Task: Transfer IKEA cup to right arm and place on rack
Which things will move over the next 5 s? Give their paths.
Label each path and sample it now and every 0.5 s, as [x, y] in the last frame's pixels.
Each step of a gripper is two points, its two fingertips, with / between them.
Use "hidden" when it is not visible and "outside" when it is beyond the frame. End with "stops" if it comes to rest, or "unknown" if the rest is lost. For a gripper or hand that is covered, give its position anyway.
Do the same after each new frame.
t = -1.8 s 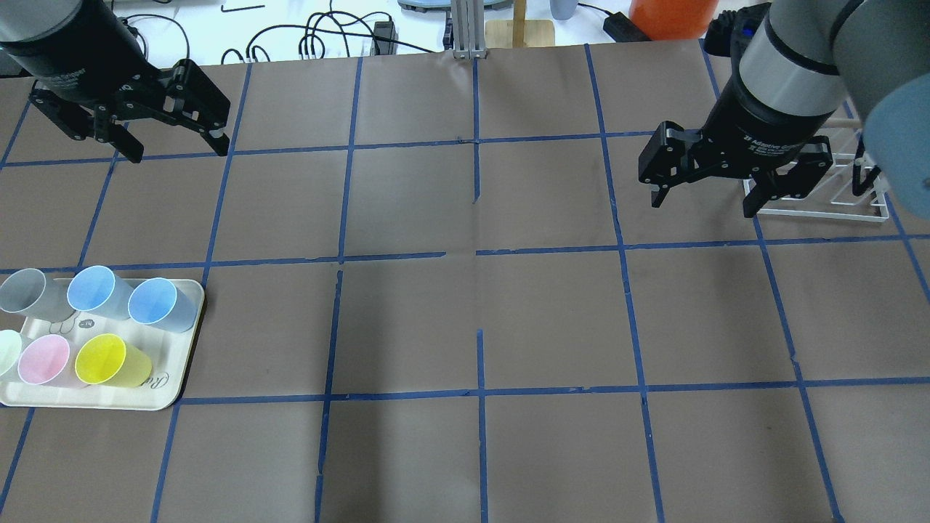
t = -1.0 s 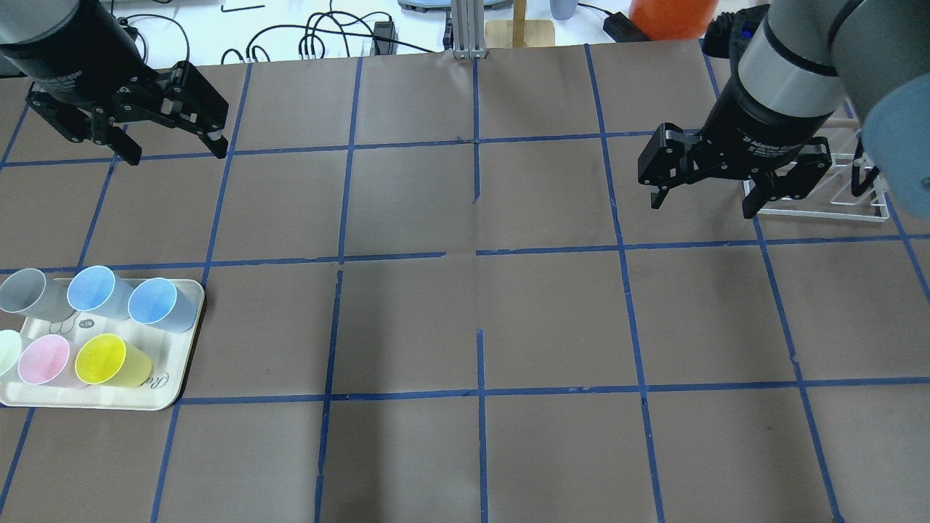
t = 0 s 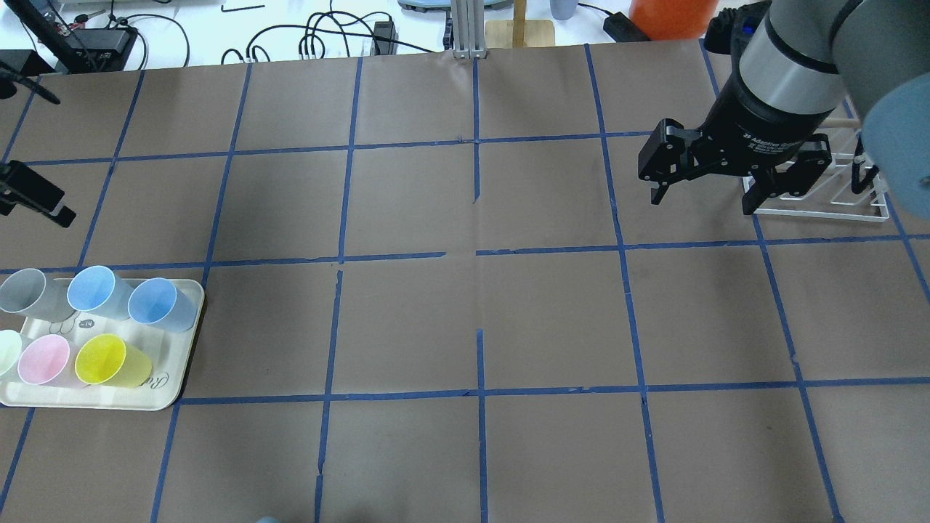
light blue plastic cup: [102, 293] [102, 293] [102, 293] [102, 293] [102, 293] [100, 292] [88, 271] [103, 213] [158, 114] [223, 82] [291, 87]
robot's left gripper: [14, 208]/[69, 219] outside/[45, 260] [43, 263]/[84, 277] [62, 273]/[99, 286] [78, 284]/[106, 294] [93, 291]/[95, 292] [83, 279]/[85, 280] [89, 219]/[90, 219] [164, 121]/[164, 120] [232, 54]/[231, 53] [326, 99]/[326, 97]
robot's right gripper: [658, 198]/[741, 208] [649, 194]/[730, 206] [621, 191]/[698, 209] [561, 168]/[627, 207] [528, 146]/[586, 200] [503, 122]/[551, 189] [501, 74]/[529, 156] [488, 57]/[509, 149] [459, 92]/[484, 187] [445, 64]/[462, 164] [443, 37]/[453, 135]

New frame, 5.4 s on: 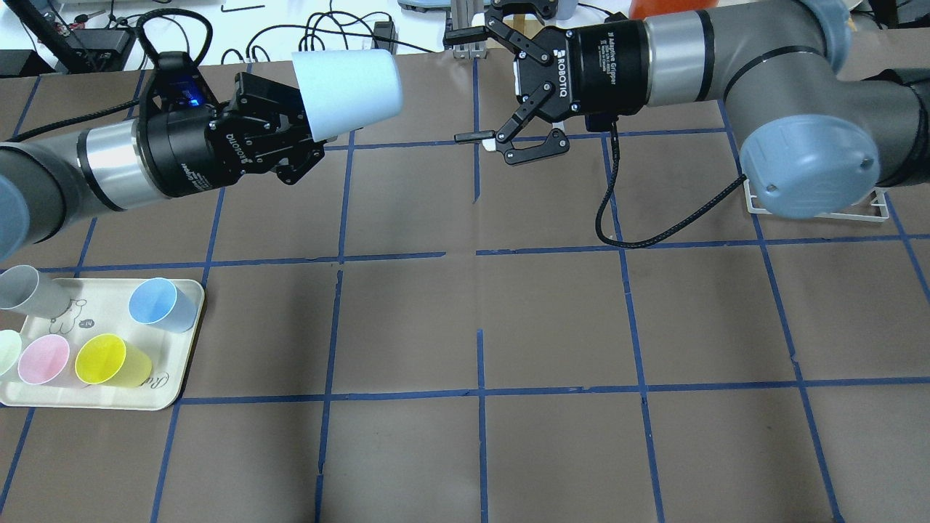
light blue plastic cup: [349, 92] [364, 95] [368, 97] [371, 98] [373, 99] [372, 98] [371, 96] [373, 93] [382, 85] [417, 48] [452, 33]
robot's left gripper: [364, 115]/[363, 113] [381, 120]/[381, 117] [389, 123]/[388, 121] [390, 125]/[389, 123] [390, 124]/[389, 122] [390, 124]/[389, 122] [390, 124]/[389, 122] [390, 148]/[378, 103] [384, 158]/[367, 94] stops
robot's right gripper: [446, 43]/[455, 135] [445, 40]/[451, 129] [429, 31]/[434, 123] [412, 38]/[419, 131] [410, 43]/[415, 129] [392, 48]/[398, 127] [388, 54]/[393, 122] [389, 54]/[393, 119] [402, 47]/[405, 111] [438, 13]/[437, 75] outside/[466, 61]

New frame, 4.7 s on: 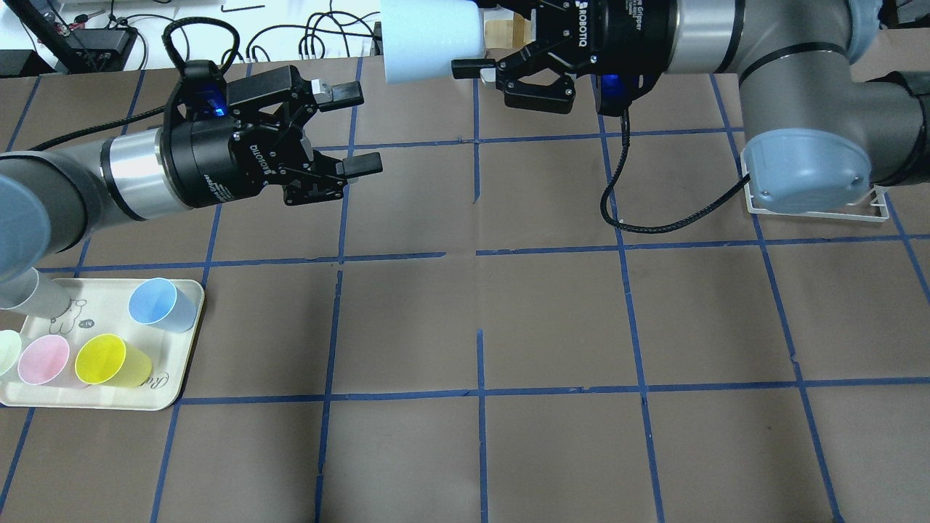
light blue plastic cup: [432, 36] [469, 31] [530, 17] [576, 47] [617, 91] [657, 134] [748, 123] [792, 79] [819, 58] [831, 63] [828, 78]
robot's left gripper: [384, 158]/[367, 94] [384, 159]/[367, 96] [373, 194]/[374, 140] [311, 231]/[346, 207] [250, 216]/[305, 214] [207, 196]/[277, 205] [217, 195]/[291, 206] [239, 182]/[313, 184] [209, 168]/[284, 165] [200, 170]/[275, 166] [200, 172]/[275, 167]
robot's right gripper: [452, 3]/[450, 65] outside/[484, 59] outside/[540, 50] outside/[586, 36] [581, 85]/[605, 128] [669, 123]/[714, 141] [736, 107]/[786, 116] [780, 57]/[832, 62] [813, 37]/[862, 39] [824, 51]/[869, 54] [817, 65]/[860, 69]

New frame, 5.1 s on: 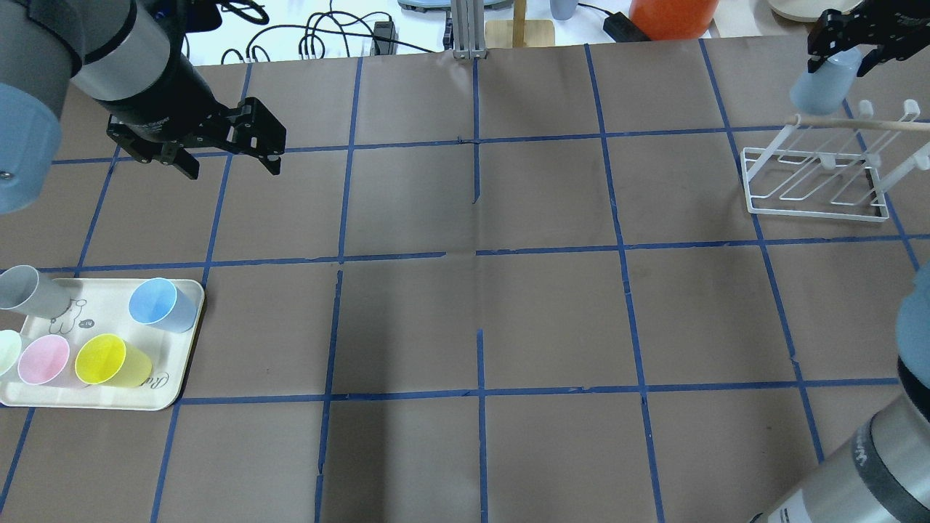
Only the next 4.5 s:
light blue plastic cup: [824, 84] [820, 92] [812, 103] [804, 115] [801, 119] [801, 119] [801, 119] [801, 119] hidden hidden
robot's right gripper: [815, 67]/[858, 71] [810, 77]/[852, 81] [804, 89]/[845, 93] [803, 86]/[862, 93] [820, 73]/[885, 81] [795, 60]/[870, 68] [747, 102]/[830, 114] [693, 166]/[779, 176] [679, 199]/[764, 208] [676, 195]/[762, 204]

